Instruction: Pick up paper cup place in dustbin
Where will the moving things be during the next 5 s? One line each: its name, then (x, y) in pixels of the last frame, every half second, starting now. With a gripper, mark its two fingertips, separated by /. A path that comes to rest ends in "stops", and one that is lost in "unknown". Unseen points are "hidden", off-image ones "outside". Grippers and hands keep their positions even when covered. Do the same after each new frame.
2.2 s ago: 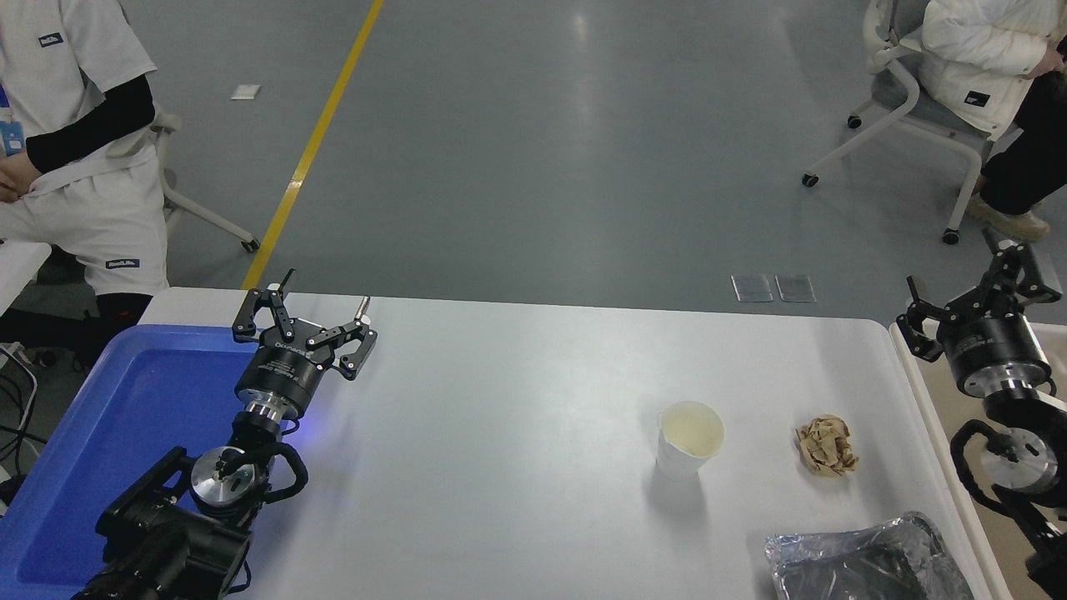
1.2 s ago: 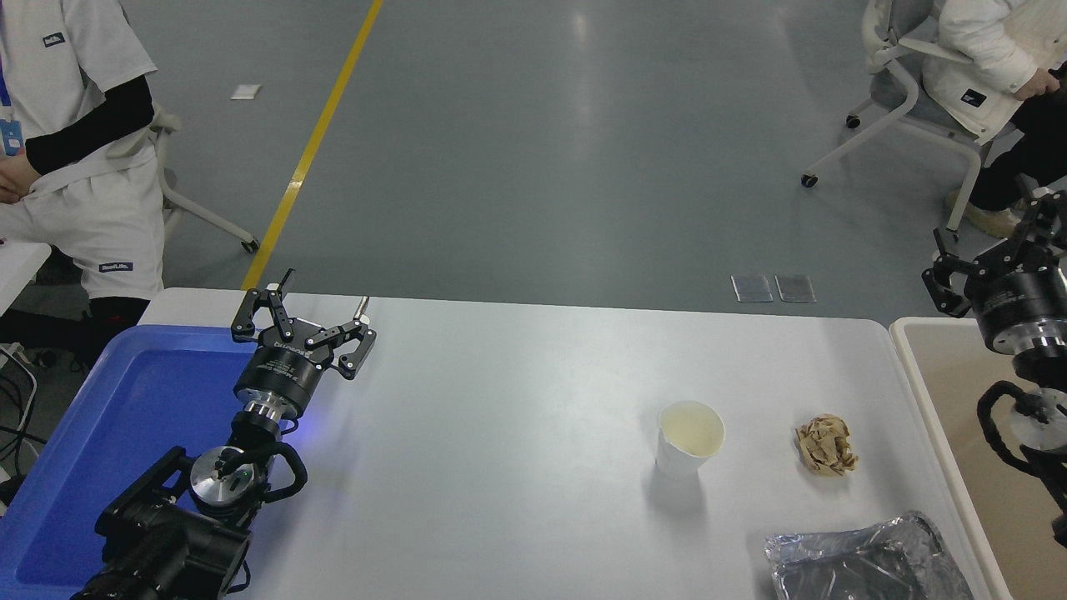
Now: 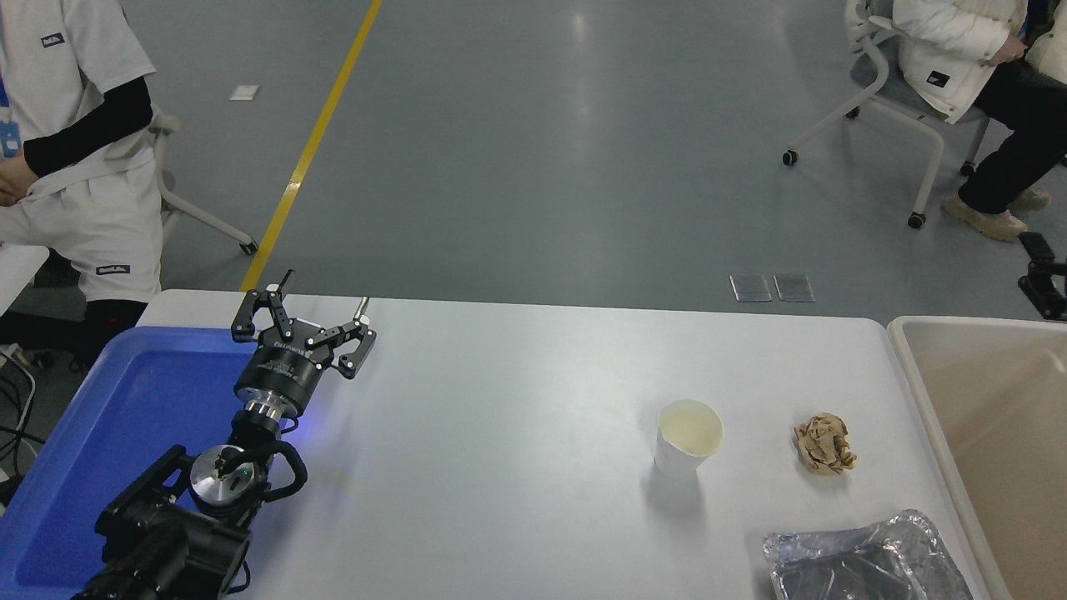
robot's right gripper: outside/(1034, 236) (1013, 81)/(1012, 150) (860, 119)/(923, 147) (758, 206)/(835, 204) (708, 279)/(783, 285) (721, 350)/(794, 353) (693, 406)/(760, 404) (690, 406)/(755, 407) (686, 417)/(740, 418) (707, 415)/(707, 415) (703, 413)/(703, 413)

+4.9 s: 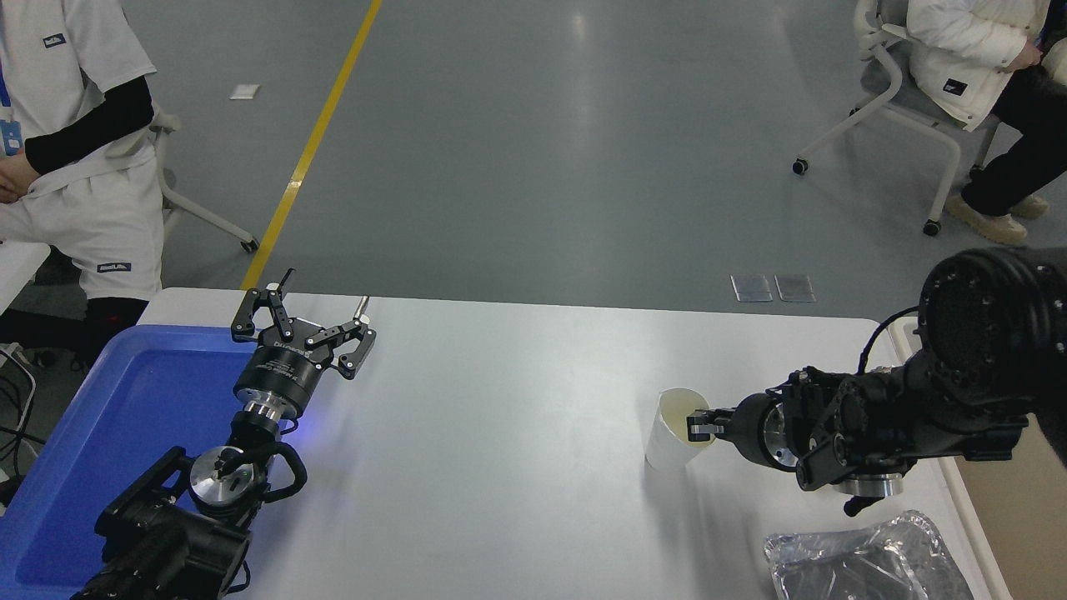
white paper cup: (679, 428) (682, 396) (738, 265) (779, 202) (858, 188) (1012, 210) hidden hidden (1037, 445) hidden hidden
robot's right gripper: (704, 414)/(704, 414) (711, 371)/(711, 371) (769, 257)/(769, 257) (825, 171)/(825, 171) (886, 166)/(886, 166) outside outside outside outside outside outside

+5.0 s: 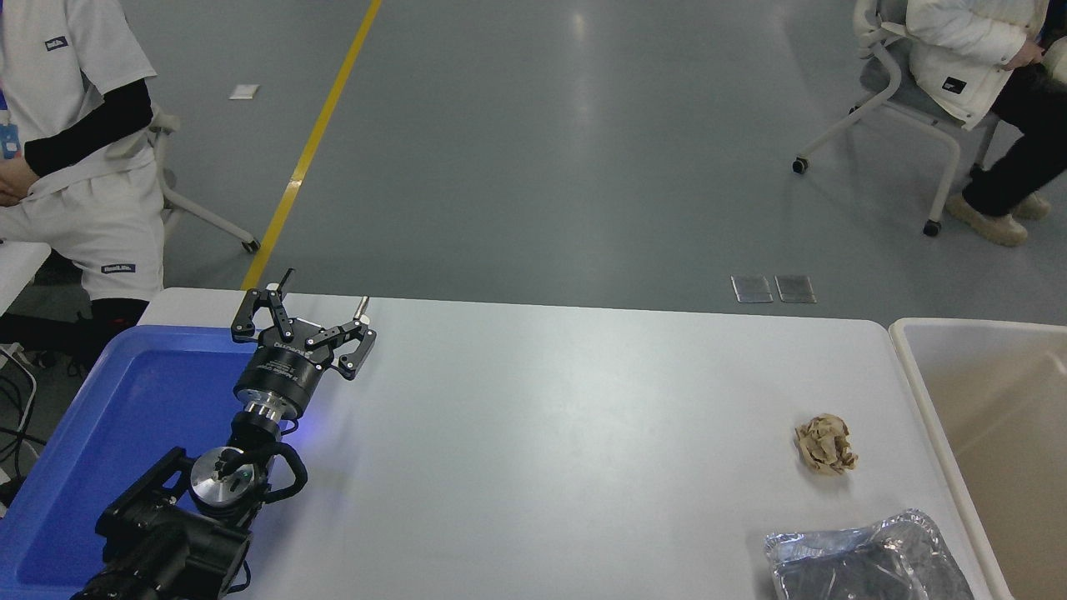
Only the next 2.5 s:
robot's right gripper: outside outside outside (938, 33)/(1012, 70) (841, 183)/(928, 196) unknown

